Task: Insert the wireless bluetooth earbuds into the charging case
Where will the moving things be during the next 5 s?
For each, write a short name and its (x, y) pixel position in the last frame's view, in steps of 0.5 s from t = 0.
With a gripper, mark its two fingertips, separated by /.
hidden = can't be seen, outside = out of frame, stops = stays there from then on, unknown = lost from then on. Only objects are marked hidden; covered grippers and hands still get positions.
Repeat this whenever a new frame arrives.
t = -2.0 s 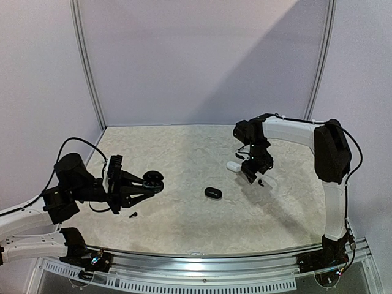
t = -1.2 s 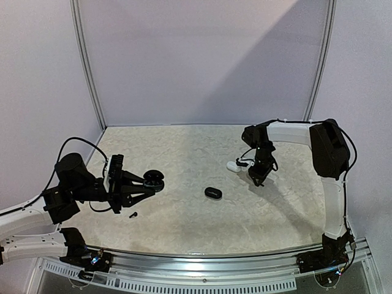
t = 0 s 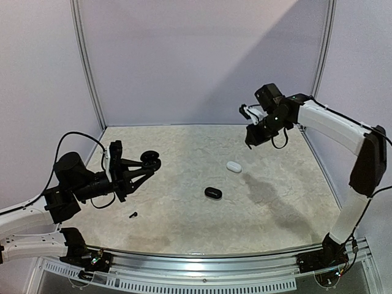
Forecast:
open black charging case: (151, 160) (142, 143) (137, 141) (135, 141) (135, 142) (135, 144) (136, 144) (137, 145) (137, 145) (137, 144) (133, 140)
black earbud: (249, 145) (168, 116) (137, 126) (134, 133) (133, 139) (132, 144) (134, 146) (134, 147) (135, 147) (134, 147) (131, 143)
robot's left gripper: (151, 165)/(153, 170) (143, 147)/(146, 151) (138, 145)/(141, 150) (138, 145)/(141, 150) (137, 146)/(141, 152) (138, 147)/(141, 153) (138, 148)/(141, 154) (139, 149)/(142, 154) (140, 149)/(143, 155) (140, 149)/(143, 155) (136, 144)/(139, 149)
robot's right gripper: (245, 143)/(247, 142) (161, 106)/(164, 105) (138, 121)/(141, 118) (135, 129)/(137, 126) (135, 139)/(137, 136) (138, 138)/(140, 135) (139, 136)/(141, 133) (140, 138)/(142, 135) (140, 140)/(143, 137) (140, 146)/(145, 139) (149, 135)/(160, 124)

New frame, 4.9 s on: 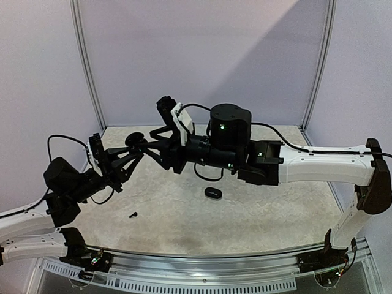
open black charging case: (136, 143) (121, 133) (102, 131) (104, 134) (107, 135) (108, 136) (109, 137) stops
black earbud: (134, 146) (124, 137) hidden hidden hidden hidden hidden hidden hidden hidden hidden
robot's left gripper: (138, 147)/(141, 152) (121, 137)/(124, 139) (103, 137)/(107, 138) (106, 141)/(110, 142) (110, 142)/(113, 143) (110, 142)/(114, 143) (111, 143)/(115, 144) stops
robot's right gripper: (142, 145)/(152, 133) (147, 120)/(162, 115) (130, 197)/(139, 192) (129, 205)/(135, 202) (130, 213)/(135, 208) (132, 215)/(137, 210) (131, 215)/(136, 210) (128, 208)/(136, 202) (131, 213)/(138, 208) (134, 215)/(138, 212) (134, 218)/(137, 215)

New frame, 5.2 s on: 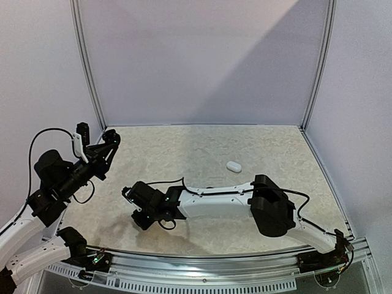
robot's right gripper: (138, 218)/(141, 216) (177, 225)/(179, 222) (213, 233)/(214, 230) (216, 234)/(218, 227) (204, 234)/(208, 225) (216, 206)/(227, 204) (218, 226)/(224, 226) (223, 227)/(226, 228) (221, 230)/(224, 230) (212, 225)/(215, 225) (207, 227)/(216, 226)

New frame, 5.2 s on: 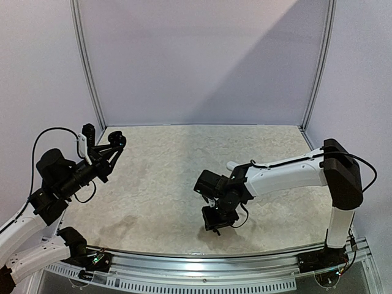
black earbud: (216, 232) (217, 232) (218, 233) (218, 234) (217, 225) (213, 210) (211, 208) (210, 211) stops
robot's right gripper: (206, 230)/(216, 227) (208, 232)/(216, 228) (212, 232)/(217, 229) (212, 231)/(216, 229) (213, 232)/(215, 231) (204, 214)/(205, 213) (216, 202)/(217, 202) (215, 203)/(218, 202) (208, 210)/(216, 207) (206, 211)/(215, 209) (214, 211)/(224, 208)

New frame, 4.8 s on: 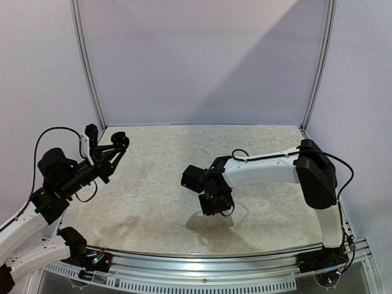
open black charging case: (120, 140) (120, 140) (119, 140) (120, 141) (120, 142) (120, 142) (122, 143) (128, 146) (128, 149) stops
black earbud: (212, 212) (215, 211) (217, 211) (216, 211) (216, 211) (215, 211) (209, 209) (172, 192) (168, 189) (168, 189) hidden
robot's left gripper: (121, 146)/(124, 149) (121, 146)/(124, 149) (120, 146)/(124, 148) (121, 147)/(124, 150) (121, 147)/(124, 150) (121, 147)/(124, 150) (122, 148)/(125, 151) (129, 153)/(132, 156) (127, 153)/(130, 155) (128, 155)/(130, 158) (128, 156)/(131, 158)
robot's right gripper: (212, 210)/(221, 208) (213, 209)/(222, 205) (211, 205)/(219, 202) (213, 209)/(220, 206) (213, 208)/(218, 207) (213, 208)/(217, 207) (211, 203)/(214, 203) (193, 162)/(194, 161) (172, 164)/(181, 162) (162, 186)/(173, 181) (163, 187)/(168, 184)

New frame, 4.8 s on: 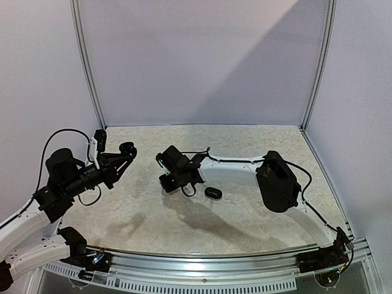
black earbud: hidden hidden hidden hidden hidden (176, 241) (176, 241) (175, 241) (178, 239) (196, 236) (208, 231)
robot's right gripper: (163, 185)/(170, 182) (162, 192)/(164, 191) (163, 216)/(164, 215) (171, 245)/(172, 241) (170, 236)/(174, 227) (178, 236)/(189, 233) (176, 242)/(188, 241) (175, 240)/(181, 240) (177, 237)/(181, 237) (203, 232)/(206, 231) (209, 230)/(215, 225)

